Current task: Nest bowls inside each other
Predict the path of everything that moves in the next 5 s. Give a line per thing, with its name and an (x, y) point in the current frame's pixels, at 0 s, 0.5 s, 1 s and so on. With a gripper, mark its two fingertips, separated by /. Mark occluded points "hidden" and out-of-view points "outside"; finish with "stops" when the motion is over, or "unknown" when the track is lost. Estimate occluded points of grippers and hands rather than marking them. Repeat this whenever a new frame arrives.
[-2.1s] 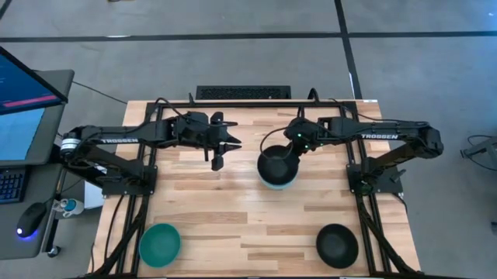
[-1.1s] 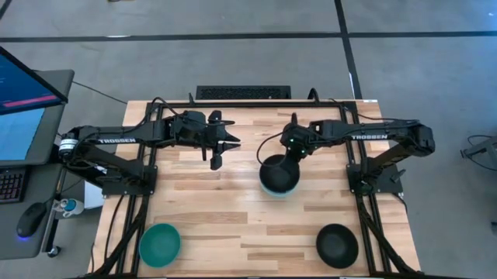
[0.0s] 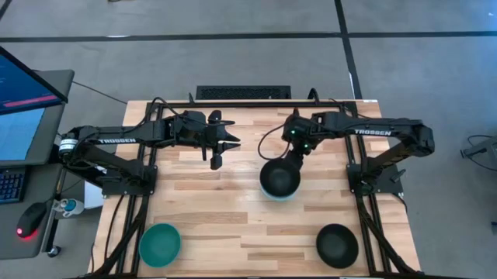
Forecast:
robot's left gripper: (240, 141)/(240, 144) (237, 158)/(236, 162) (234, 185)/(233, 189) (231, 202)/(230, 206) stops
robot's right gripper: (287, 162)/(291, 154) (304, 186)/(306, 178) (318, 211)/(318, 203) (331, 229)/(331, 222) (337, 235)/(336, 228) (336, 229)/(335, 223) (330, 225)/(329, 219) (323, 227)/(321, 221) (324, 230)/(323, 224) (324, 228)/(322, 222) (321, 224)/(320, 220)

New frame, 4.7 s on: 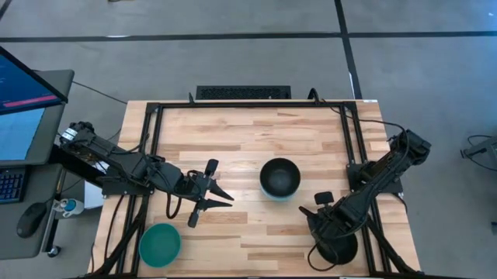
black bowl: (336, 243) (328, 245) (321, 248) (310, 248) (299, 241) (293, 215) (285, 179) (283, 175) (280, 180) stops
robot's left gripper: (234, 201)/(233, 205) (234, 201)/(233, 205) (234, 201)/(233, 205) (234, 200)/(233, 204) (234, 200)/(233, 204) (234, 199)/(233, 203) (234, 196)/(233, 200) (229, 191)/(228, 195) (226, 188)/(225, 193) (226, 188)/(225, 193) (214, 183)/(213, 187)
robot's right gripper: (323, 227)/(321, 221) (318, 225)/(318, 224) (316, 229)/(315, 223) (308, 226)/(307, 224) (297, 225)/(297, 225) (295, 199)/(295, 199) (290, 156)/(290, 156) (288, 156)/(288, 156) (284, 164)/(285, 162) (282, 168)/(284, 163) (284, 168)/(285, 163)

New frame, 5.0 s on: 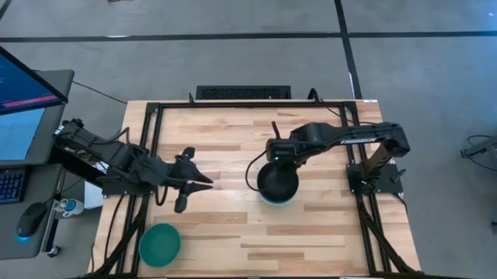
green bowl: (160, 245) (160, 245) (160, 245) (160, 245) (160, 245) (160, 245) (160, 245) (160, 245) (159, 247) (157, 252) (156, 257)
robot's left gripper: (214, 183)/(213, 187) (189, 199)/(189, 202) (177, 214)/(176, 217) (161, 224)/(159, 227) (168, 223)/(166, 226) (164, 219)/(163, 222) (165, 224)/(164, 227) (165, 220)/(164, 223) (167, 222)/(166, 225) (166, 229)/(165, 232) (166, 230)/(165, 233)
robot's right gripper: (284, 168)/(285, 163) (256, 192)/(256, 186) (241, 204)/(242, 198) (216, 213)/(217, 206) (217, 230)/(217, 223) stops

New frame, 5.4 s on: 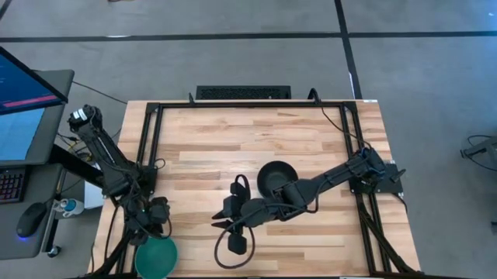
green bowl: (156, 257) (156, 257) (156, 259) (159, 260) (162, 261) (164, 258) (165, 251) (189, 237) (219, 221) (256, 204) (267, 188)
robot's left gripper: (162, 234)/(161, 237) (161, 229)/(160, 232) (162, 234)/(160, 237) (162, 240)/(160, 243) (166, 238)/(164, 241) (170, 245)/(168, 248) (174, 238)/(174, 238) (194, 206)/(194, 206) (219, 198)/(219, 198) (255, 184)/(255, 184) (267, 164)/(267, 164)
robot's right gripper: (213, 225)/(213, 218) (211, 220)/(212, 213) (211, 220)/(212, 213) (211, 220)/(212, 213) (211, 220)/(212, 213) (211, 220)/(212, 213) (215, 219)/(215, 213) (229, 224)/(229, 217) (265, 210)/(265, 203) (299, 200)/(298, 194) (316, 185)/(315, 180)

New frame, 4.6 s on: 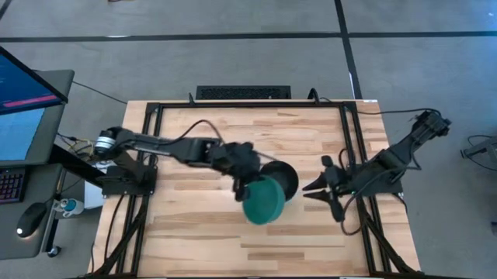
green bowl: (263, 200) (268, 186) (272, 176) (277, 180) (275, 175) (269, 182) stops
robot's left gripper: (263, 180)/(263, 180) (268, 161)/(268, 161) (269, 158)/(269, 158) (275, 163)/(275, 163) (272, 158)/(272, 158) (265, 165)/(265, 165) (266, 167)/(267, 169) (276, 163)/(277, 167) (286, 158)/(286, 162) (274, 151)/(275, 155) (266, 152)/(266, 157)
robot's right gripper: (303, 196)/(303, 190) (316, 182)/(315, 176) (311, 176)/(311, 171) (315, 168)/(315, 163) (318, 167)/(317, 162) (318, 167)/(317, 162) (318, 166)/(317, 161) (318, 166)/(317, 161) (318, 166)/(317, 161) (318, 166)/(317, 161) (323, 164)/(321, 159)

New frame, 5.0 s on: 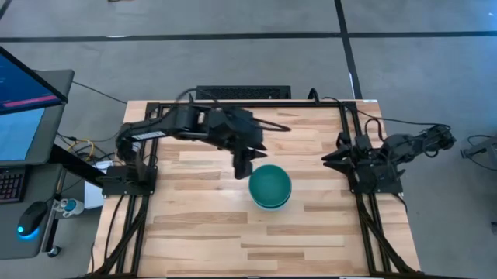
robot's left gripper: (266, 152)/(266, 157) (219, 136)/(219, 141) (185, 129)/(186, 135) (184, 144)/(184, 149) (185, 141)/(186, 146) (181, 140)/(183, 144) (182, 141)/(184, 144) (186, 144)/(188, 147) (191, 161)/(191, 165) stops
robot's right gripper: (323, 164)/(321, 159) (330, 161)/(328, 155) (334, 155)/(332, 150) (329, 154)/(328, 149) (329, 153)/(328, 148) (328, 154)/(327, 149) (326, 148)/(326, 142) (326, 147)/(326, 141) (325, 150)/(325, 145) (326, 153)/(325, 147) (325, 160)/(324, 155)

